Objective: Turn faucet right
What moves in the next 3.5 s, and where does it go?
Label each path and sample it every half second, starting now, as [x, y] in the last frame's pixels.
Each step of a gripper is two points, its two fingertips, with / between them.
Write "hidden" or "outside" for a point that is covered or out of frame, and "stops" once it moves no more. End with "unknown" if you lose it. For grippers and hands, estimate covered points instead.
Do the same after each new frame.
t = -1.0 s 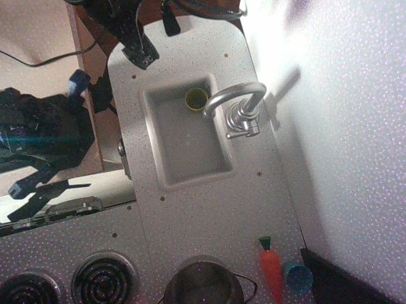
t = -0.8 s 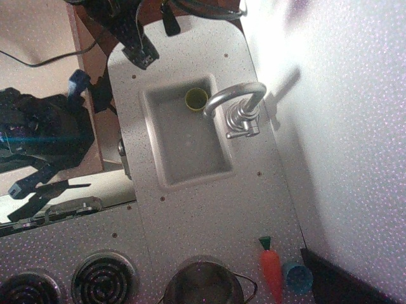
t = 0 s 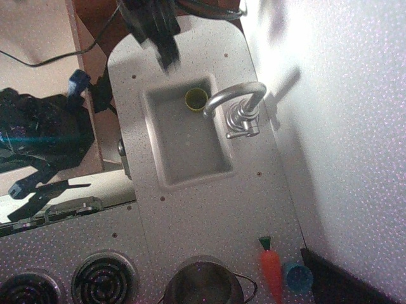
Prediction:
silver faucet: [239, 108] [239, 108] [239, 108] [241, 111] [249, 117] stops
black robot gripper: [167, 73]/[178, 67] [180, 90]/[191, 86] [194, 92]/[202, 90] [210, 114]/[219, 109] [221, 141]/[230, 137] [224, 164]/[232, 159] [225, 176]/[233, 170] [254, 144]/[263, 138]

